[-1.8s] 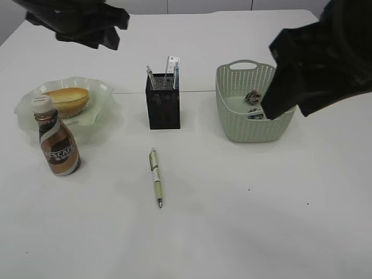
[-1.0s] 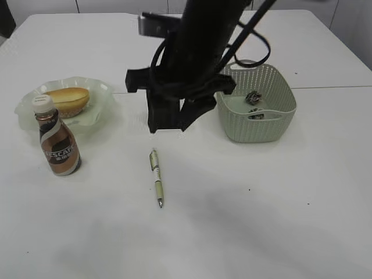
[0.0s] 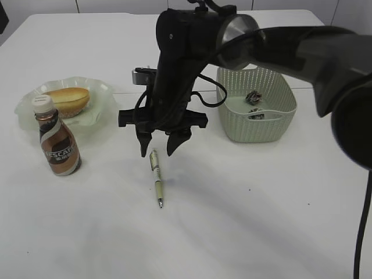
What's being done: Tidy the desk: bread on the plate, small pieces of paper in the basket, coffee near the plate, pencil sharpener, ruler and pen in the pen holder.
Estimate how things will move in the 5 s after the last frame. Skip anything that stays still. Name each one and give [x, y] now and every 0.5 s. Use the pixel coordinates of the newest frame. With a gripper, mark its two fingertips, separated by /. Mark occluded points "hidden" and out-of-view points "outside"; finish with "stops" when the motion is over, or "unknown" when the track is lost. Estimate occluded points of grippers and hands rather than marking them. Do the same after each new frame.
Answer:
pale green and white pen: [156, 177] [156, 177] [156, 177] [156, 177] [156, 177] [157, 177] [158, 178] [158, 178] [160, 173] [163, 167] [161, 159]
robot's right gripper: [143, 154]/[166, 154] [139, 155]/[161, 154] [144, 164]/[164, 162] [147, 163]/[168, 160] [147, 168]/[168, 165] [151, 169]/[170, 165] [147, 170]/[167, 167] [151, 170]/[162, 168] [153, 169]/[157, 169] [156, 161]/[160, 160] [153, 151]/[157, 150]

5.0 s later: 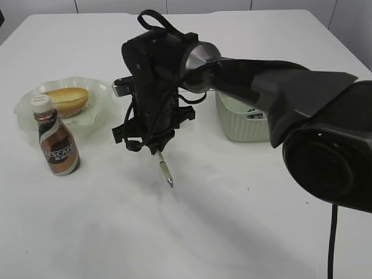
pale green and white pen: [161, 159] [155, 137] [145, 95] [138, 74] [131, 53] [130, 36] [148, 39] [153, 40] [158, 47] [161, 68] [160, 92]
robot's left gripper: outside outside outside outside outside/[8, 36] outside/[10, 35] outside/[13, 29] outside/[12, 21] outside/[14, 18] stops
robot's right gripper: [153, 151]/[157, 150] [147, 129]/[151, 128] [133, 85]/[137, 83] [118, 59]/[122, 57] [97, 1]/outside [125, 15]/[129, 13] [149, 16]/[152, 15] [149, 28]/[153, 27] [156, 39]/[160, 38] [162, 51]/[166, 50] [159, 60]/[173, 58]

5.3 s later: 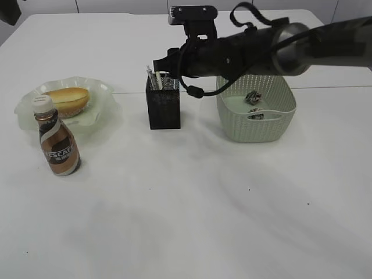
robot's left gripper: outside/[14, 16] outside/[20, 21] outside/[16, 24] outside outside stops
robot's right gripper: [165, 66]/[180, 64] [182, 49]/[205, 47] [215, 53]/[241, 48] [259, 50]/[290, 43] [332, 59]/[366, 50] outside outside stops

